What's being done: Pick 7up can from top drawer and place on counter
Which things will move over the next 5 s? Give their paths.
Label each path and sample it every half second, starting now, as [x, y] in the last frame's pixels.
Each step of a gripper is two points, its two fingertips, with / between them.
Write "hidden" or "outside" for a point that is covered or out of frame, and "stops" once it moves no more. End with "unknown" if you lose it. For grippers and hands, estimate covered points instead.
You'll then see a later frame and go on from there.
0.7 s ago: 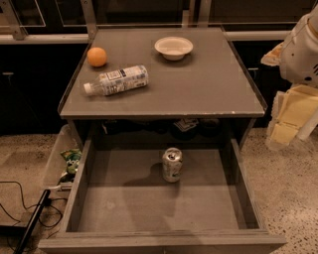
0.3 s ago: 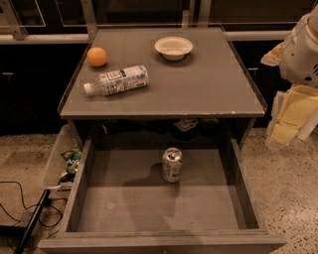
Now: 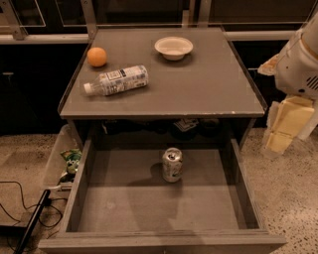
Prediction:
white gripper with yellow fingers: [269, 156]/[258, 71] [246, 189]/[237, 112] [235, 201]/[229, 128] [227, 204]/[224, 136] [211, 206]/[215, 146] [201, 199]/[208, 141] [192, 195]/[200, 140] [184, 194]/[191, 140] [176, 192]/[183, 140] [170, 182]/[177, 148] [170, 176]/[177, 152]

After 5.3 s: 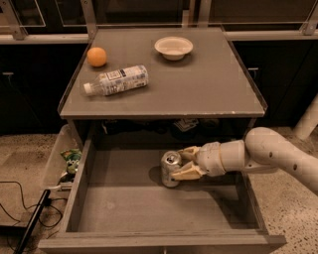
silver 7up can: [171, 169] [177, 165] [182, 160] [188, 136] [200, 104] [200, 98] [200, 80] [198, 62] [195, 60] [192, 67] [191, 69]
white gripper with yellow fingers: [170, 175]/[176, 153] [176, 172]/[182, 149] [182, 169]/[187, 143] [187, 145]/[193, 116] [199, 113]/[206, 83] [199, 107]/[206, 77] [199, 88]/[207, 60] [196, 67]/[205, 44] [193, 63]/[203, 43] [189, 69]/[199, 52] [188, 71]/[198, 54]

